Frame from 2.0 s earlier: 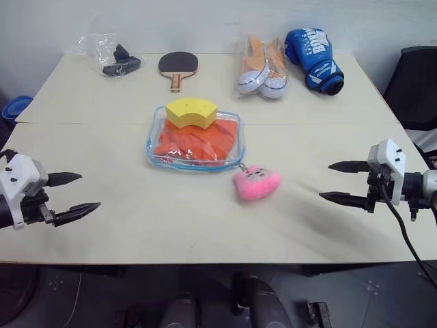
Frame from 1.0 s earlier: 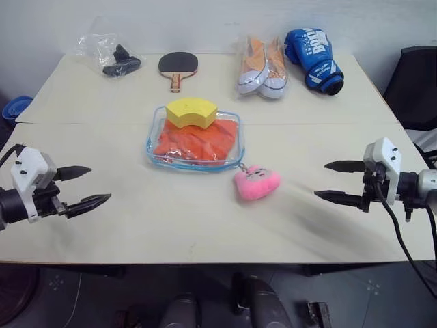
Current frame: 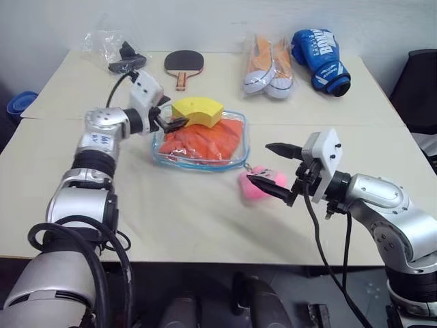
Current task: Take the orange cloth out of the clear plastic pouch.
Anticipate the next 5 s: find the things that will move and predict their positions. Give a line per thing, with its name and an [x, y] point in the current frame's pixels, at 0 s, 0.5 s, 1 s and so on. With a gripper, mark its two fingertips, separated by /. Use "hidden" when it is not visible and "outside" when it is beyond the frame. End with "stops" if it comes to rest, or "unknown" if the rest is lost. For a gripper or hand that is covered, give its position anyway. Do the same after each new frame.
yellow curved foam block: [197, 111] [199, 111] [202, 112] [161, 115] [58, 164] [38, 181] [43, 182] stops
clear plastic pouch with blue trim: [201, 138] [202, 139] [202, 139] [193, 139] [202, 138] [200, 138] [199, 138] [197, 139] [193, 143] [178, 167] [175, 166]
orange cloth: [202, 137] [203, 138] [203, 138] [194, 139] [203, 138] [201, 138] [201, 137] [197, 138] [194, 143] [178, 165] [175, 165]
left gripper: [171, 98]/[189, 120] [175, 105]/[193, 120] [186, 113]/[196, 119] [142, 115]/[150, 123] [42, 175]/[52, 176] [10, 196]/[34, 193] [51, 162]/[79, 178] [154, 137]/[158, 164] [167, 161]/[170, 169] [150, 192]/[150, 197] [146, 190]/[145, 194]
right gripper: [265, 146]/[247, 176] [270, 142]/[249, 171] [271, 141]/[249, 169] [265, 149]/[249, 182] [240, 158]/[233, 193] [234, 162]/[230, 197] [240, 165]/[235, 199] [254, 167]/[245, 200] [264, 164]/[251, 197] [260, 169]/[251, 204] [258, 172]/[249, 207]

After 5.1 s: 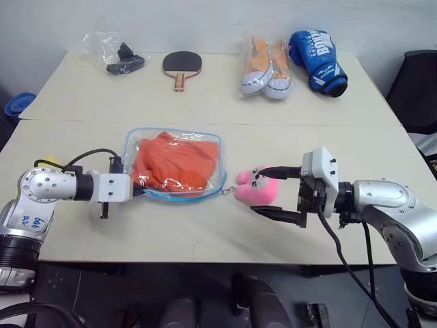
yellow curved foam block: [42, 185] [42, 185] [39, 187] [39, 187] [40, 186] [40, 185] [38, 187] [36, 188] stops
clear plastic pouch with blue trim: [175, 165] [172, 165] [171, 165] [171, 165] [170, 166] [169, 166] [166, 166] [163, 166] [161, 166] [160, 165] [173, 169]
orange cloth: [175, 163] [173, 163] [171, 163] [172, 163] [172, 163] [172, 163] [169, 163] [167, 164] [163, 165] [163, 164] [176, 168]
pink plush keychain: [257, 186] [257, 186] [258, 182] [238, 193] [216, 205] [194, 217] [194, 220] [189, 225] [184, 231] [183, 228] [170, 220]
left gripper: [145, 188]/[145, 192] [139, 186]/[142, 211] [171, 172]/[175, 199] [175, 178]/[180, 204] [178, 185]/[183, 211] [182, 193]/[187, 217] [194, 199]/[198, 218] [190, 218]/[191, 221] [186, 224]/[186, 227] [184, 222]/[184, 224] [171, 214]/[170, 217]
right gripper: [258, 172]/[249, 207] [272, 165]/[258, 193] [274, 175]/[253, 187] [248, 184]/[238, 199] [220, 194]/[220, 214] [191, 204]/[203, 230] [200, 197]/[212, 226] [214, 173]/[221, 206] [190, 175]/[196, 203] [189, 188]/[193, 200] [212, 197]/[214, 200]

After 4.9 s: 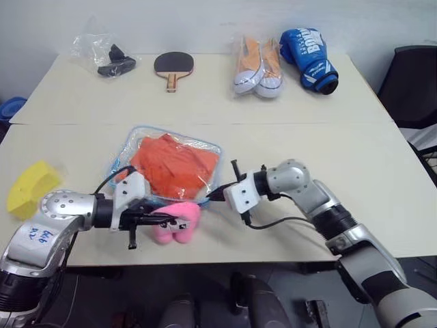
yellow curved foam block: [33, 189] [33, 190] [33, 190] [33, 189] [44, 184] [44, 184] [45, 183] [46, 183] [45, 183] stops
clear plastic pouch with blue trim: [168, 167] [192, 176] [216, 184] [216, 184] [222, 184] [223, 183] [228, 180] [237, 172] [243, 162] stops
orange cloth: [171, 166] [194, 174] [216, 182] [216, 182] [223, 182] [224, 182] [228, 179] [237, 170] [242, 160] stops
pink plush keychain: [175, 222] [147, 212] [119, 202] [126, 213] [138, 202] [138, 203] [140, 202] [156, 200] [175, 200] stops
left gripper: [177, 217]/[176, 219] [148, 206]/[147, 209] [119, 195]/[119, 199] [108, 195]/[128, 211] [106, 152]/[124, 176] [162, 167]/[164, 198] [187, 180]/[184, 200] [204, 182]/[204, 186] [221, 173]/[223, 177] [226, 176]/[227, 180] [227, 176]/[229, 180]
right gripper: [206, 196]/[208, 199] [236, 201]/[238, 204] [267, 205]/[269, 208] [271, 182]/[275, 216] [279, 181]/[271, 219] [280, 193]/[274, 233] [280, 196]/[274, 235] [274, 191]/[267, 220] [261, 181]/[253, 196] [249, 174]/[239, 185] [243, 168]/[230, 179]

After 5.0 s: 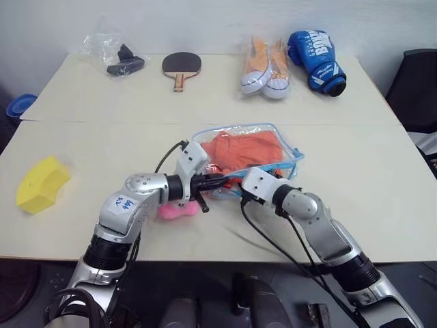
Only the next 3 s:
clear plastic pouch with blue trim: [245, 161] [246, 161] [247, 159] [259, 157] [262, 159] [234, 150] [215, 145]
orange cloth: [242, 159] [244, 158] [247, 156] [259, 172] [249, 188] [262, 224] [333, 180]
pink plush keychain: [178, 200] [182, 200] [184, 199] [188, 195] [190, 191] [182, 189] [187, 190]
left gripper: [227, 176]/[229, 180] [229, 173]/[231, 176] [229, 172]/[231, 175] [226, 154]/[228, 158] [216, 153]/[218, 156] [193, 146]/[195, 149] [188, 161]/[189, 165]
right gripper: [243, 168]/[230, 179] [240, 169]/[229, 177] [238, 172]/[235, 175] [258, 189]/[256, 192] [255, 205]/[253, 208] [284, 220]/[284, 223] [344, 189]/[342, 193]

